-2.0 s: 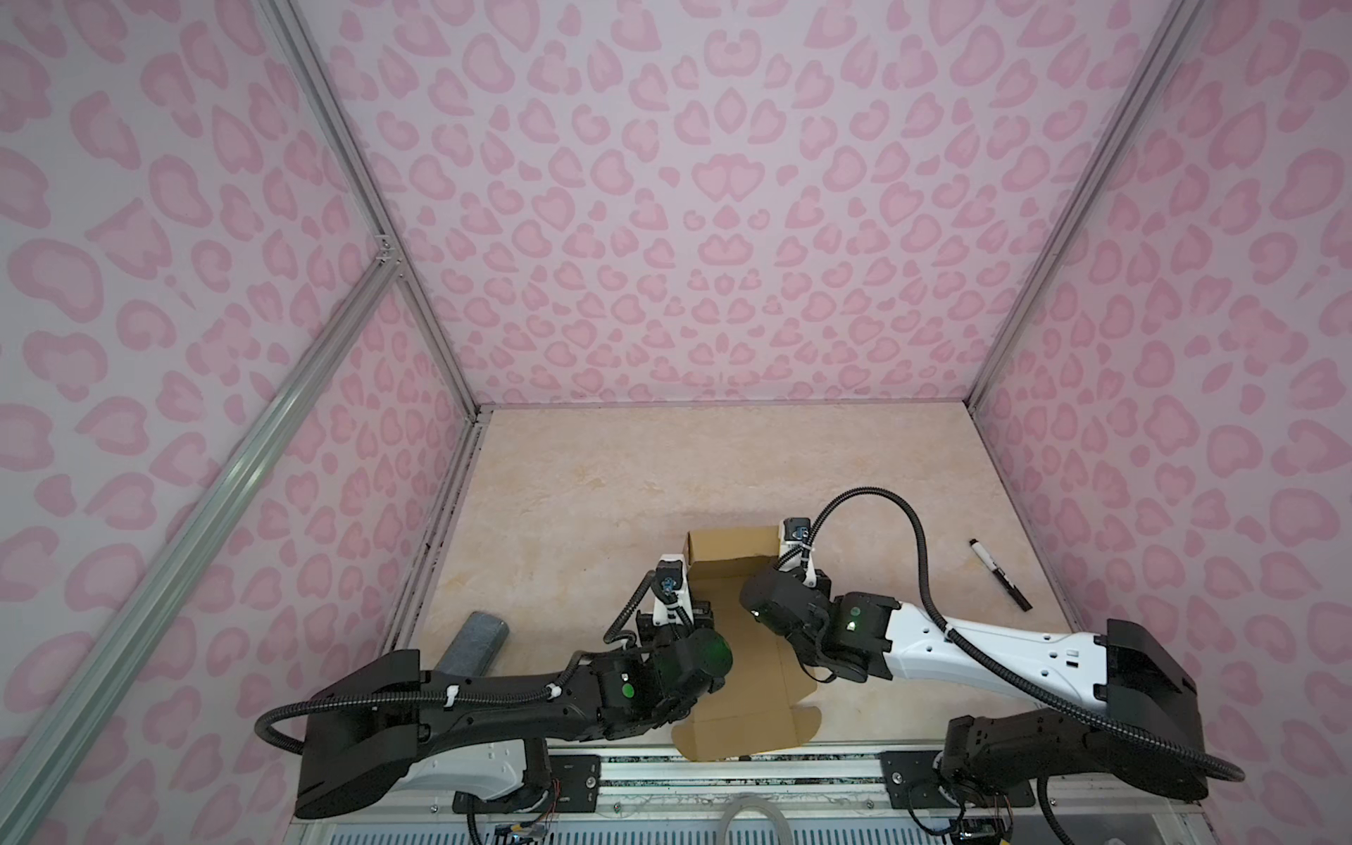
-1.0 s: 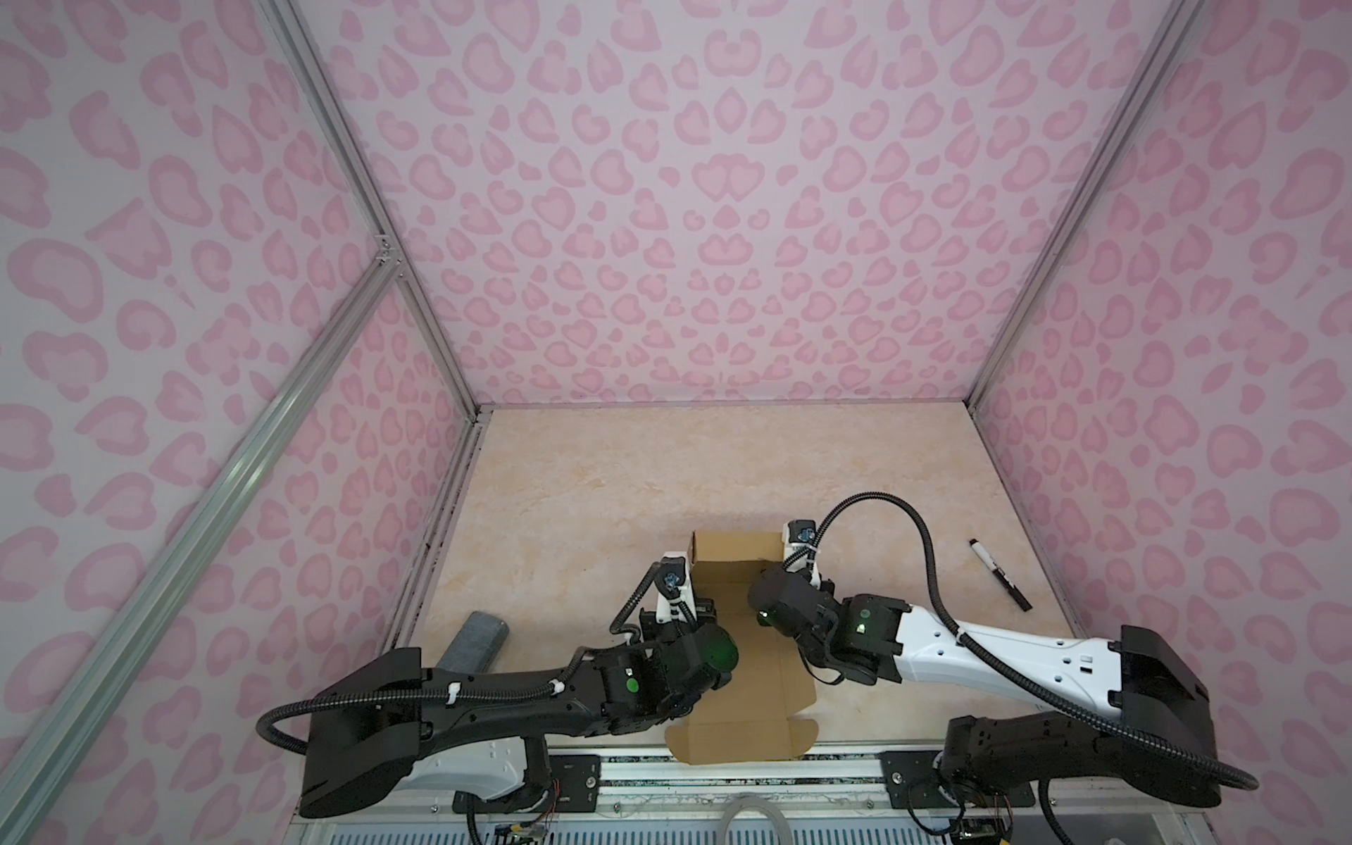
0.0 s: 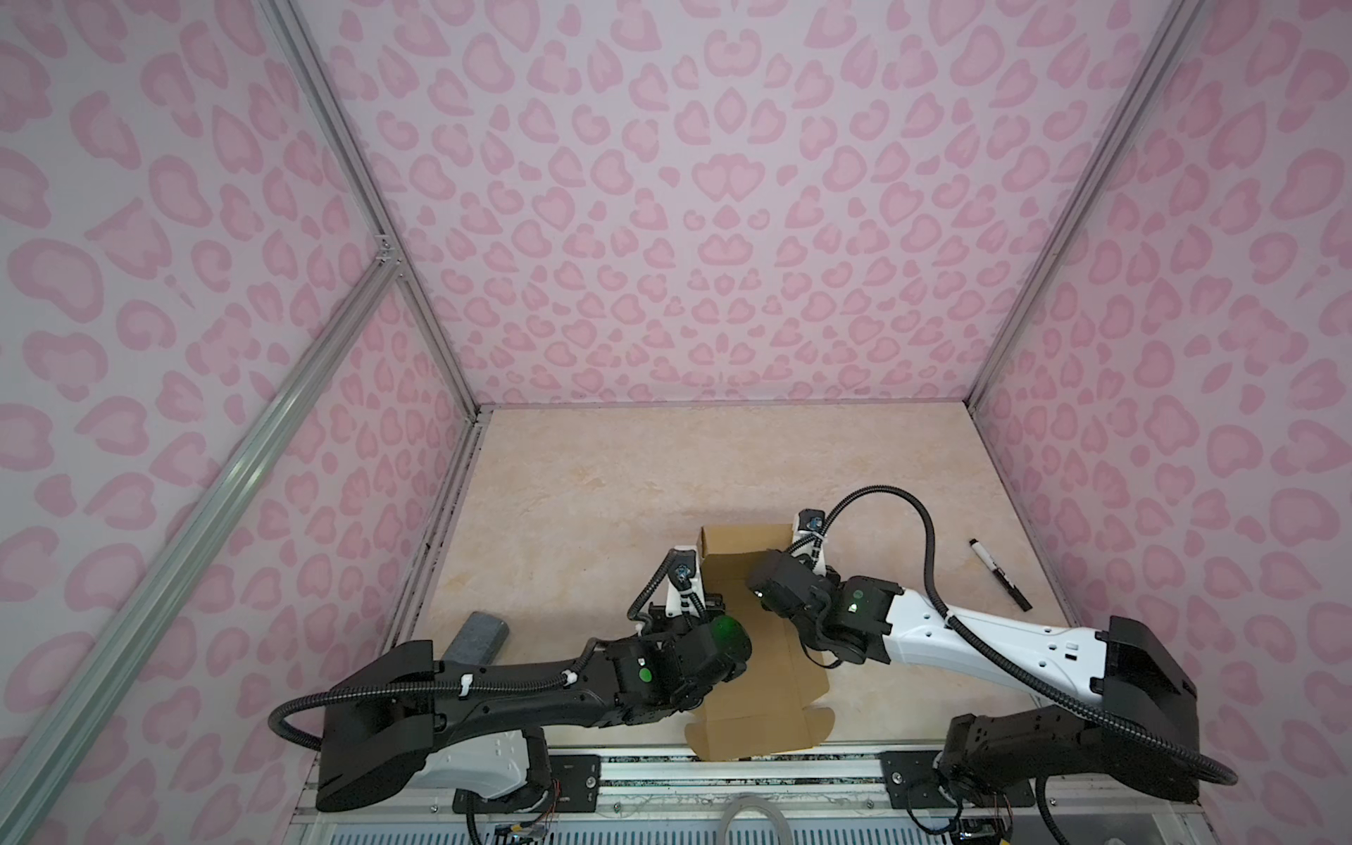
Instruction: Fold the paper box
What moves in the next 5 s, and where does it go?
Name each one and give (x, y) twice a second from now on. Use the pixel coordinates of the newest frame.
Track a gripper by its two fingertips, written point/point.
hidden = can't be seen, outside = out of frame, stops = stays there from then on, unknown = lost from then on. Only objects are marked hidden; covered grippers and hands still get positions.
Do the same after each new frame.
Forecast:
brown cardboard box: (756, 640) (762, 641) (765, 644) (765, 646) (758, 646) (743, 643) (731, 646) (727, 655) (723, 663) (707, 662) (698, 660)
robot's right gripper: (787, 566)/(787, 566) (791, 567)/(792, 567) (793, 568)/(794, 568) (793, 572)/(801, 575) (793, 570)/(813, 578) (791, 578)/(819, 583) (844, 519)/(873, 527) (776, 514)/(796, 520) (739, 545)/(752, 550) (730, 565)/(741, 570) (725, 564)/(734, 569)

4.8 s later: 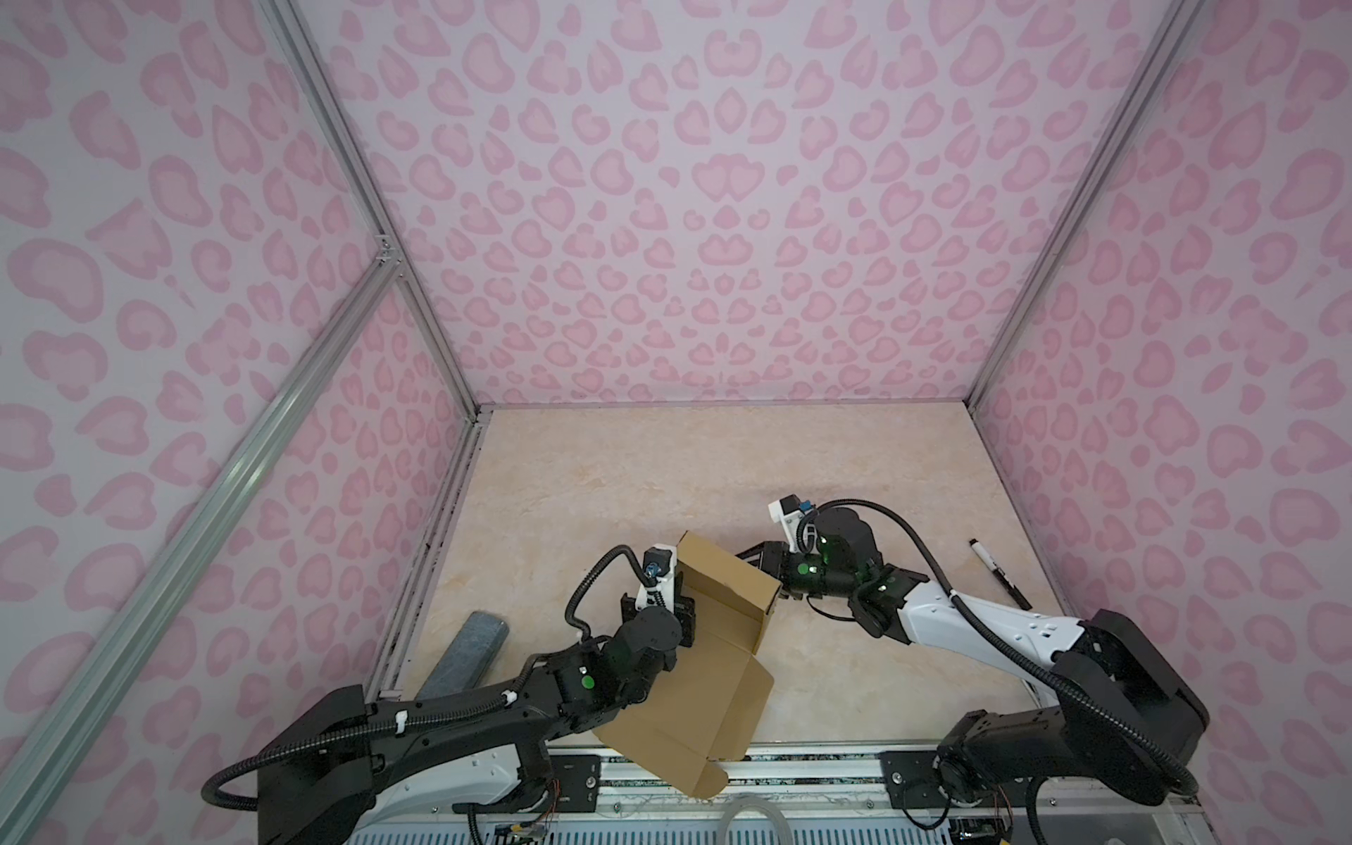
robot's left gripper: (678, 573)/(681, 573) (668, 571)/(670, 571) (663, 574)/(666, 575) (673, 579)/(675, 579) (683, 580)/(685, 580) (684, 587)/(696, 587) (689, 578)/(706, 579) (678, 564)/(721, 569) (646, 558)/(695, 565) (615, 562)/(665, 564) (612, 566)/(662, 568)
robot's right gripper: (725, 565)/(735, 570) (723, 563)/(732, 568) (754, 547)/(765, 553) (797, 533)/(812, 539) (801, 539)/(817, 546) (799, 544)/(815, 551) (784, 548)/(804, 551) (763, 573)/(789, 559) (745, 592)/(772, 565) (744, 598)/(764, 569) (757, 589)/(768, 572)

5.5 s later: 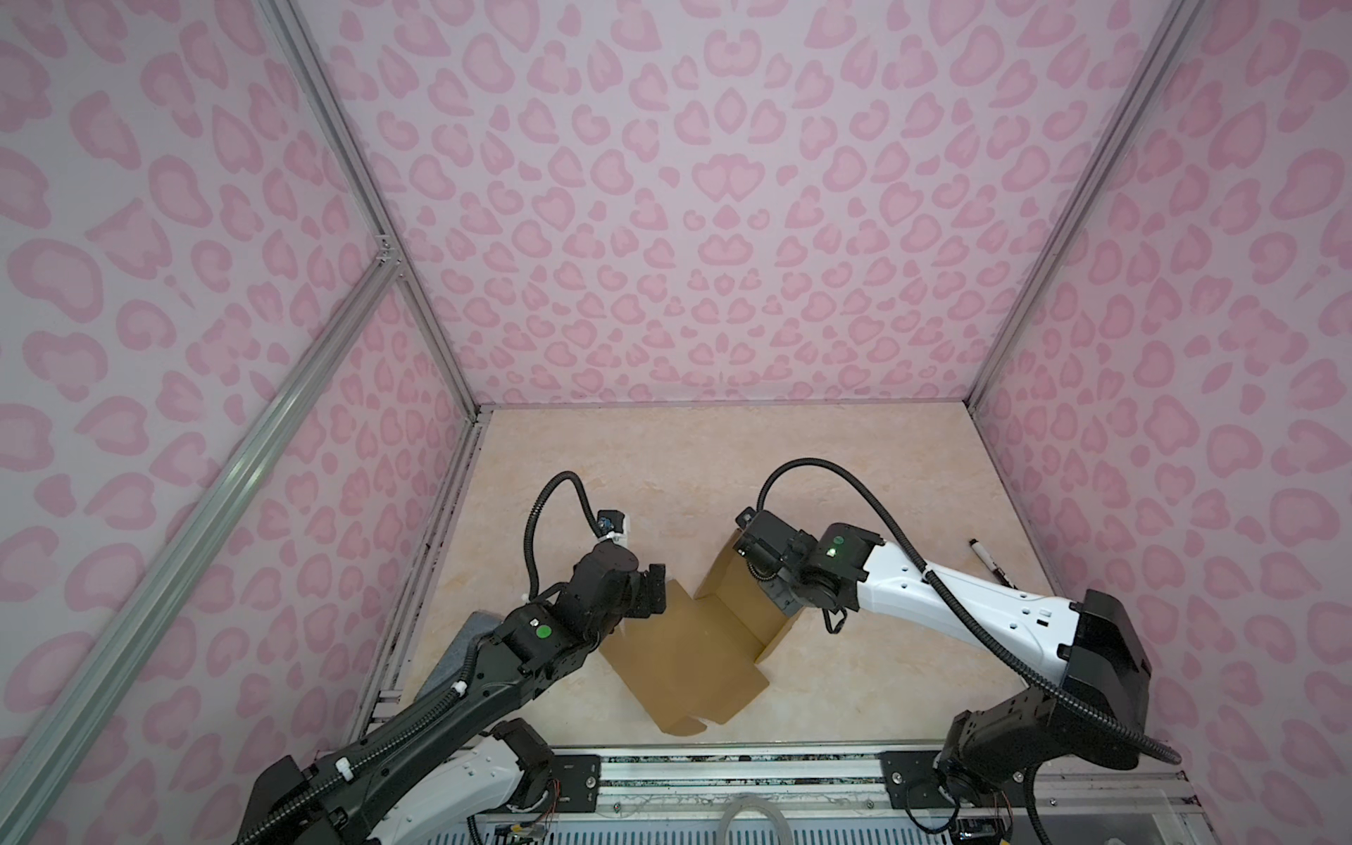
brown cardboard box: (699, 632) (725, 619) (750, 607) (756, 603) (748, 604) (735, 608) (733, 608) (733, 608) (733, 608) (731, 607) (721, 597)
robot's left gripper: (613, 565)/(662, 567) (593, 535)/(646, 534) (598, 585)/(647, 575) (640, 616)/(682, 600) (680, 598)/(720, 584) (704, 544)/(742, 535) (654, 542)/(690, 533) (627, 610)/(663, 605) (626, 637)/(660, 624) (622, 636)/(656, 619) (593, 618)/(633, 598)
robot's right gripper: (788, 572)/(792, 569) (805, 607)/(817, 602) (819, 596)/(837, 595) (823, 605)/(842, 605) (794, 643)/(812, 640) (750, 667)/(769, 662) (798, 594)/(821, 590) (774, 573)/(796, 562) (745, 577)/(764, 560) (690, 611)/(710, 592) (656, 591)/(677, 577)

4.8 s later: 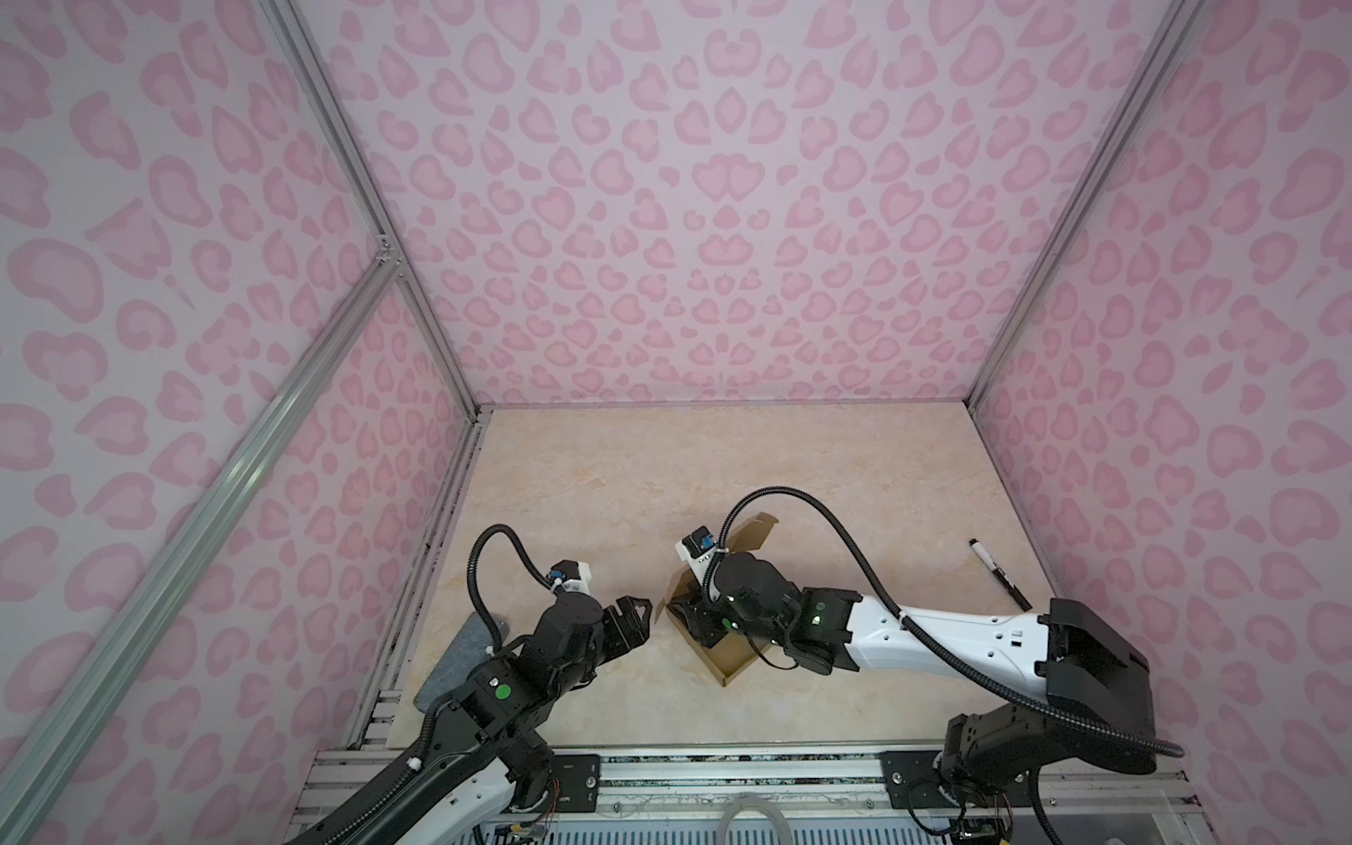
brown cardboard box: (727, 604) (712, 585) (712, 583) (719, 587) (720, 587) (720, 587) (720, 587) (710, 598) (704, 602) (698, 601) (696, 594)
robot's left gripper: (610, 621)/(648, 603) (580, 614)/(622, 593) (593, 577)/(642, 571) (616, 564)/(662, 570) (621, 565)/(666, 571) (616, 563)/(662, 568) (618, 561)/(663, 565) (627, 566)/(665, 567) (627, 569)/(663, 569) (617, 569)/(656, 570) (600, 576)/(640, 574)
robot's right gripper: (668, 604)/(687, 589) (655, 560)/(677, 549) (692, 550)/(714, 536) (776, 560)/(803, 544) (772, 551)/(800, 536) (764, 539)/(791, 524) (764, 536)/(776, 528) (750, 548)/(757, 543) stops

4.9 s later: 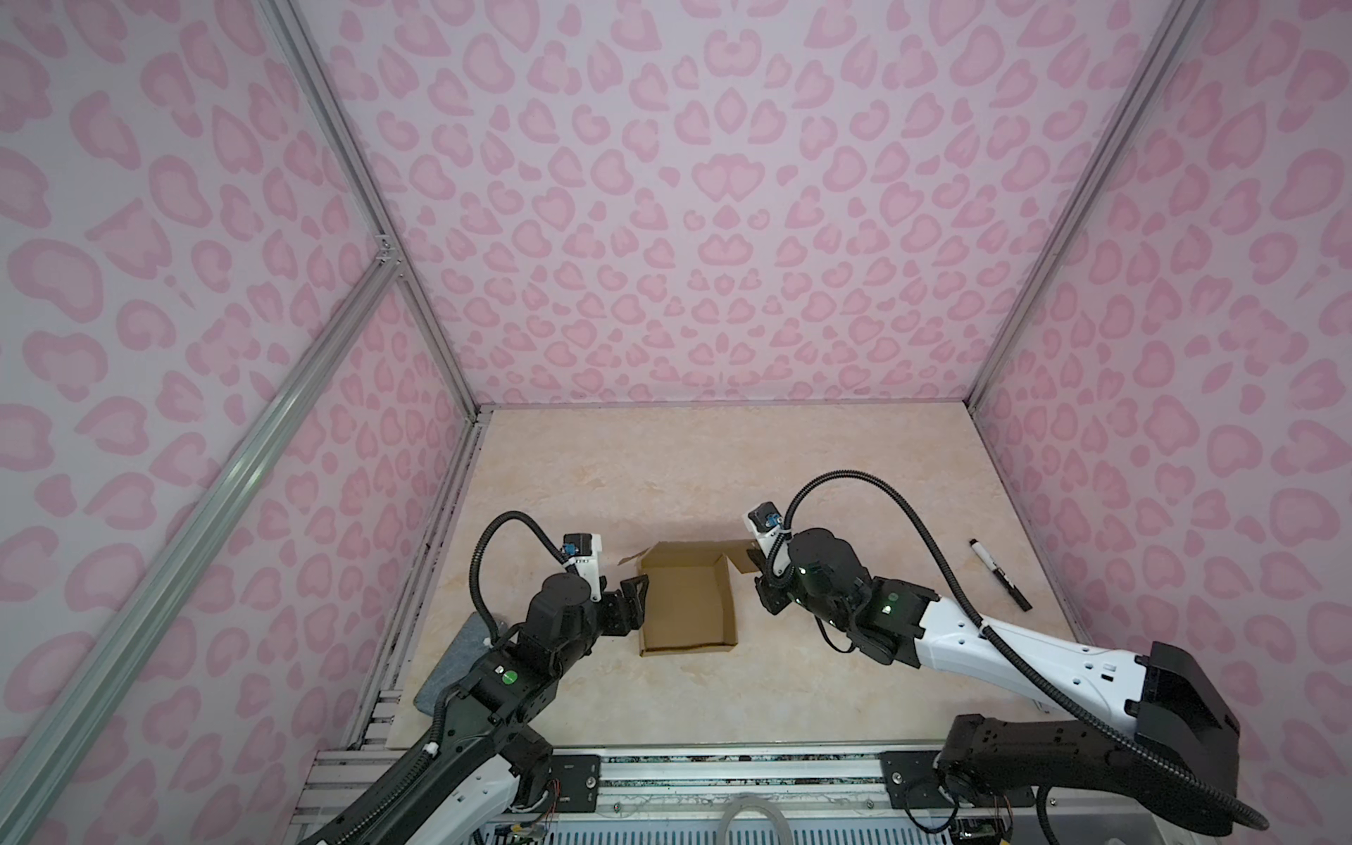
brown cardboard box: (691, 594) (718, 594) (720, 603) (720, 606) (717, 605) stops
robot's left gripper: (606, 578)/(645, 578) (601, 577)/(640, 576) (632, 573)/(668, 581) (642, 567)/(670, 575) (650, 567)/(667, 572) (658, 573)/(665, 575) (662, 577)/(664, 577) stops
robot's right gripper: (750, 551)/(750, 551) (771, 551)/(772, 551) (778, 564)/(778, 564) (776, 566)/(776, 566) (773, 564)/(773, 564) (767, 564)/(767, 564) (757, 560)/(758, 560) (761, 575)/(765, 571) (756, 569)/(756, 569) (751, 558)/(751, 558) (741, 559)/(741, 559)

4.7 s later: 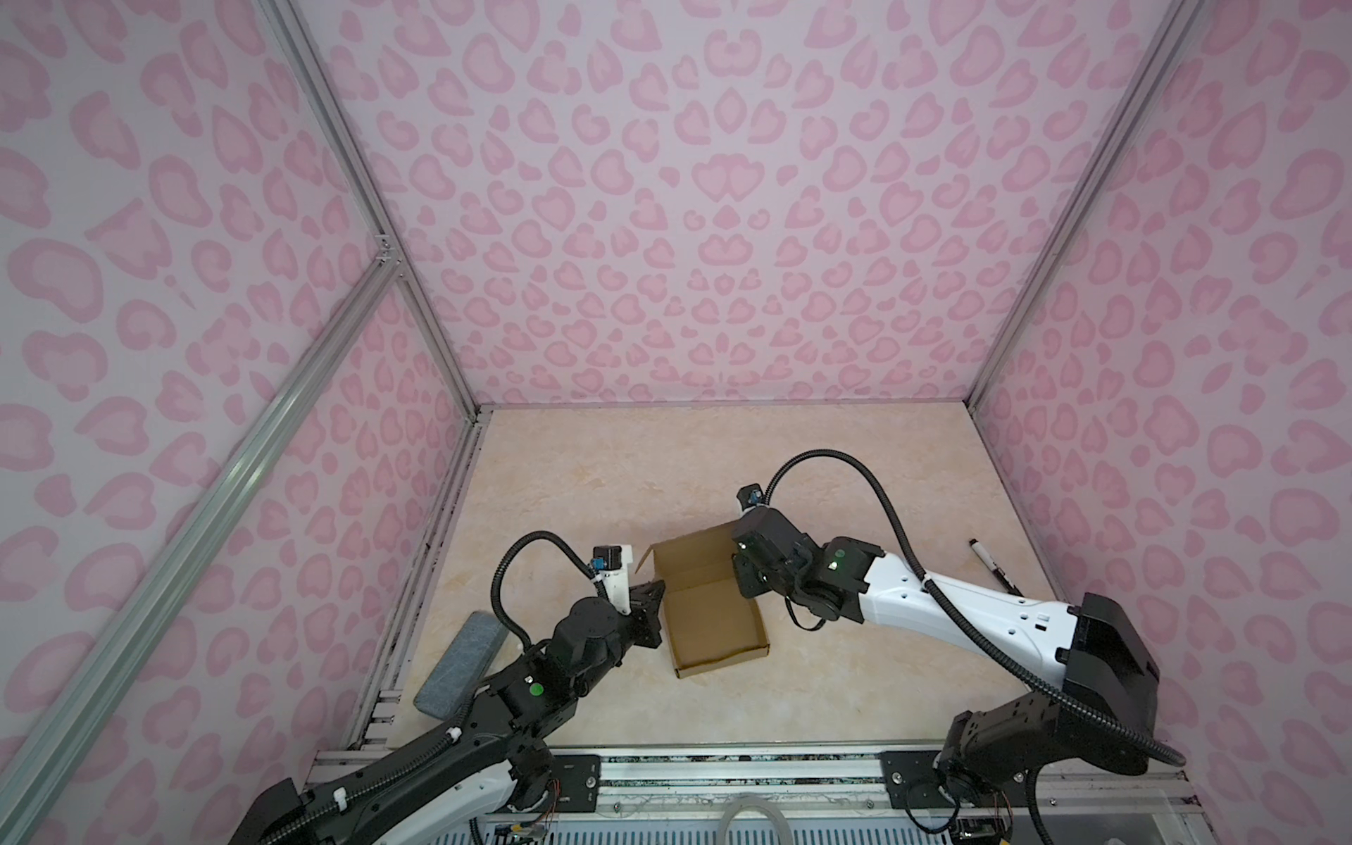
robot's left gripper: (663, 584)/(664, 584) (659, 589)/(661, 589) (657, 600)/(658, 600) (656, 599)/(660, 600) (645, 582)/(669, 585) (629, 572)/(657, 575) (625, 579)/(653, 581) (623, 583)/(651, 584) (622, 582)/(652, 583) (626, 551)/(660, 553) (667, 531)/(697, 535)
robot's right gripper: (746, 556)/(746, 556) (742, 562)/(742, 562) (744, 577)/(744, 577) (750, 582)/(750, 582) (760, 577)/(760, 577) (767, 564)/(767, 564) (774, 571)/(774, 571) (768, 589)/(778, 587) (781, 603)/(804, 598) (826, 583)/(846, 579) (774, 554)/(792, 550)

